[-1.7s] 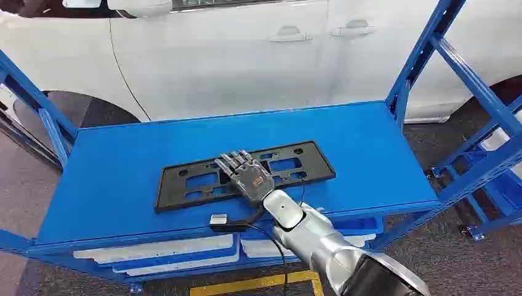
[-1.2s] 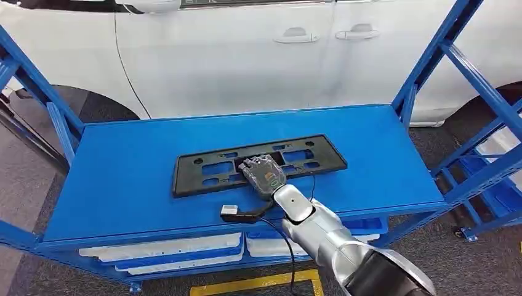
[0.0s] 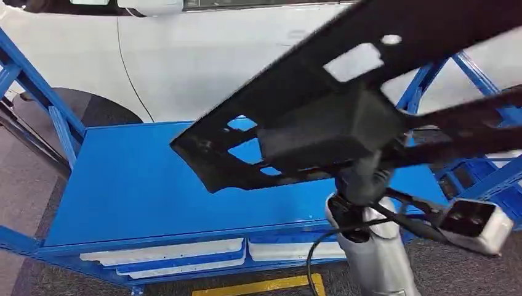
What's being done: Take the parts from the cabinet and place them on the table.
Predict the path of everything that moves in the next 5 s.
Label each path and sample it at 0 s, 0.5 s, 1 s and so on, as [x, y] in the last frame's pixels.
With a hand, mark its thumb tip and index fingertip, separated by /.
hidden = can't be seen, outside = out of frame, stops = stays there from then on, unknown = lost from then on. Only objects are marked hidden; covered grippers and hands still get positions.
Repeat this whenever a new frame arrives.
black license plate holder: [351, 110] [359, 133] [368, 156] [376, 174] [385, 190] [391, 191] [397, 183] [400, 182] [410, 196] [430, 209] [445, 213]
five-fingered robot hand: [375, 151]/[359, 102] [380, 173]/[358, 122] [385, 196]/[358, 141] [391, 212]/[363, 160] [399, 224]/[373, 178] [405, 224]/[381, 179] [410, 217]/[389, 171] [413, 217]/[394, 169] [425, 231]/[407, 184] [446, 247]/[432, 198] [461, 255]/[450, 201]

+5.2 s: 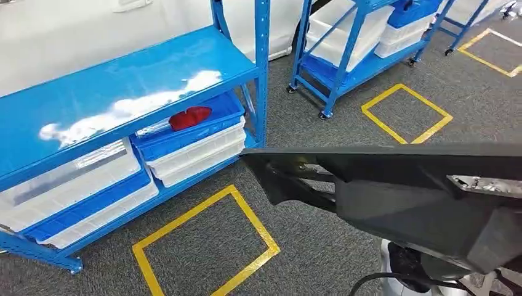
black license plate holder: [436, 204] [401, 224] [393, 224] [384, 211] [376, 199] [370, 186] [365, 173] [355, 163] [343, 154] [342, 155] [344, 159]
five-fingered robot hand: [453, 247]/[445, 191] [418, 264]/[406, 214] [409, 262]/[398, 213] [404, 249]/[386, 200] [399, 236]/[376, 187] [396, 223]/[374, 176] [392, 210]/[372, 164] [381, 197]/[363, 156] [367, 184]/[353, 149] [366, 184]/[352, 150] [368, 187]/[353, 154]

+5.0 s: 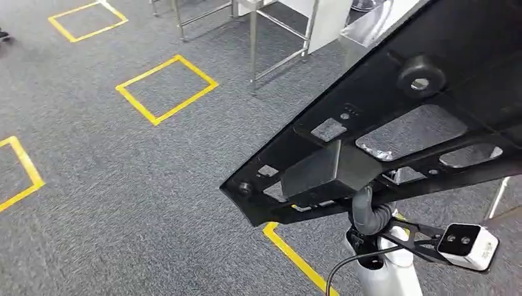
black license plate holder: [344, 159] [355, 160] [353, 159] [347, 157] [343, 159] [342, 156] stops
five-fingered robot hand: [368, 187]/[353, 154] [379, 191]/[365, 155] [377, 190]/[362, 153] [373, 189]/[356, 151] [369, 190]/[352, 154] [368, 187]/[352, 150] stops

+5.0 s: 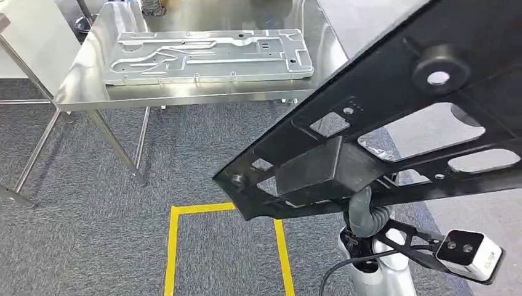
black license plate holder: [341, 155] [343, 155] [343, 159] [351, 157] [351, 155] [353, 153] [313, 146] [262, 139] [212, 132] [238, 154] [242, 155]
five-fingered robot hand: [367, 187]/[351, 150] [368, 187]/[352, 149] [370, 191]/[353, 153] [377, 189]/[361, 151] [376, 187]/[361, 149] [377, 184]/[363, 147] [329, 173]/[314, 141] [269, 160]/[253, 135] [209, 147]/[193, 129] [230, 165]/[214, 150] [220, 163]/[202, 134]

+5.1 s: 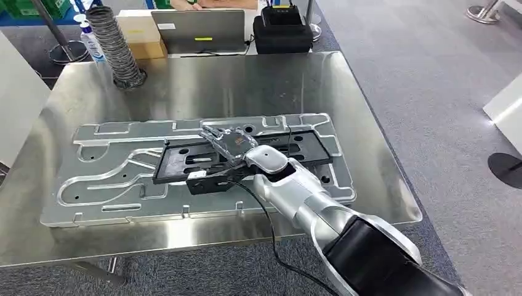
black license plate holder: [243, 155] [240, 158] [258, 156] [247, 144] [246, 123] [242, 106] [239, 90] [234, 69] [231, 53] [234, 46] [236, 39]
five-fingered robot hand: [219, 163]/[201, 132] [239, 140]/[233, 79] [425, 136]/[486, 79] [426, 196]/[474, 154] [403, 228]/[436, 197] outside outside outside outside outside outside

